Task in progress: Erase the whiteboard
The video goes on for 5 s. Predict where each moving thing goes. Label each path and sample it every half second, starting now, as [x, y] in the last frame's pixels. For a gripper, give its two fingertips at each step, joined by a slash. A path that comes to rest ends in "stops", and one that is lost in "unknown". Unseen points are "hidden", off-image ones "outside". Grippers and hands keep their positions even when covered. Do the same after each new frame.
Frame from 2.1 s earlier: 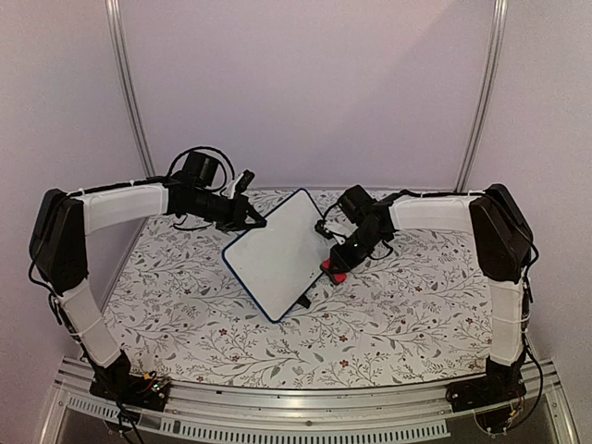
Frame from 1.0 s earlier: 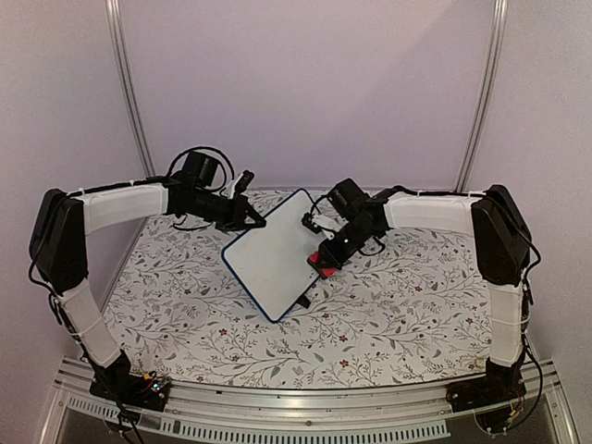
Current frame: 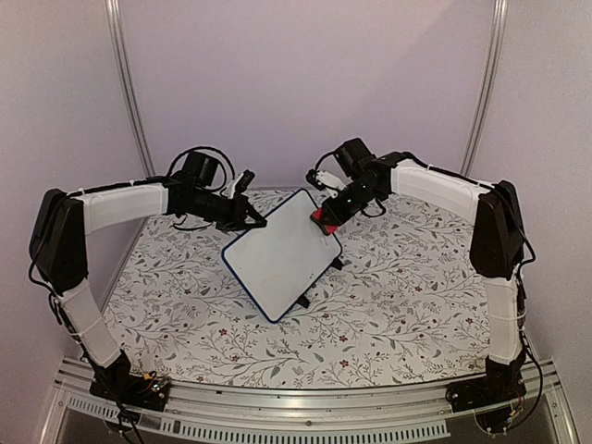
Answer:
red eraser: [324, 221] [333, 242] [335, 252] [327, 245] [336, 257] [333, 246] [331, 237] [341, 253] [346, 258] [344, 257] [338, 255]
robot's right gripper: [321, 222]/[325, 220] [332, 246]/[335, 244] [336, 255]/[339, 253] [322, 242]/[325, 239] [334, 259]/[337, 256] [328, 242]/[332, 239] [325, 234]/[329, 232] [339, 251]/[343, 248] [343, 258]/[346, 255] [341, 257]/[345, 254] [338, 255]/[341, 251]

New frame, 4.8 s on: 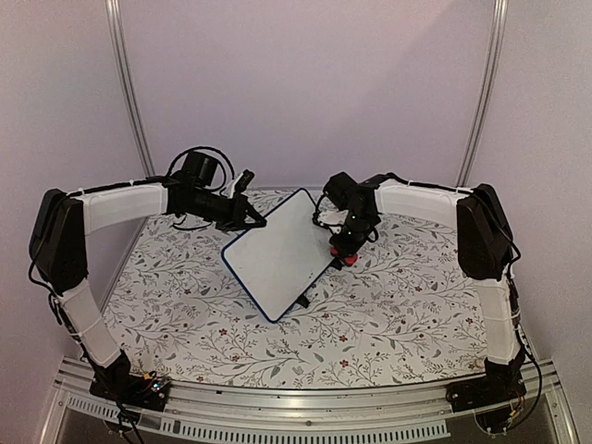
red eraser: [343, 255] [329, 253] [336, 243] [354, 229] [373, 219] [392, 222] [401, 235] [400, 244] stops
robot's left gripper: [264, 224]/[264, 224] [264, 224]/[264, 224] [264, 224]/[264, 224] [263, 224]/[266, 223] [261, 223]/[270, 220] [252, 217]/[270, 211] [244, 209]/[263, 202] [242, 209]/[262, 202] [242, 206]/[261, 198] [239, 205]/[258, 197] [231, 200]/[250, 191]
robot's right gripper: [340, 256]/[343, 252] [323, 256]/[326, 253] [319, 230]/[323, 226] [355, 226]/[359, 224] [372, 220]/[376, 218] [398, 214]/[403, 214] [401, 231]/[408, 233] [398, 244]/[408, 246] [392, 242]/[407, 246] [377, 229]/[392, 227] [344, 240]/[354, 233]

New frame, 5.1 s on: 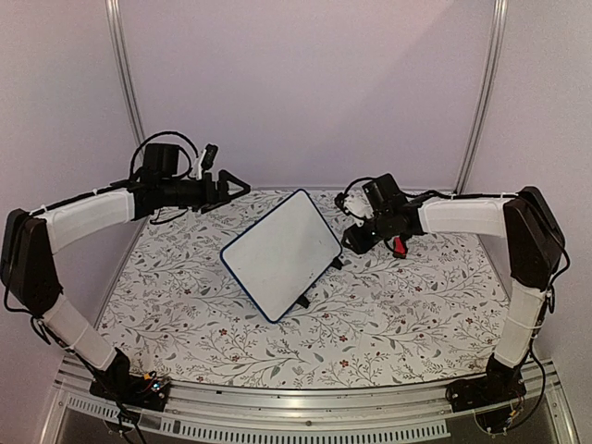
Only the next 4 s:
blue-framed whiteboard: [283, 254] [283, 254] [281, 251] [275, 244] [276, 221] [299, 201] [305, 199] stops
robot's left gripper: [229, 198]/[248, 189] [223, 196]/[241, 186] [222, 193]/[240, 184] [210, 186]/[229, 175] [206, 184]/[226, 173] [203, 182]/[223, 172] [202, 183]/[222, 172] [197, 175]/[218, 163] [190, 216]/[214, 212]
robot's right gripper: [343, 244]/[353, 236] [336, 265]/[345, 256] [334, 266]/[337, 262] [330, 262]/[333, 260] [327, 248]/[330, 247] [342, 234]/[345, 233] [347, 235]/[358, 235] [350, 252]/[382, 249] [381, 231]/[415, 230]

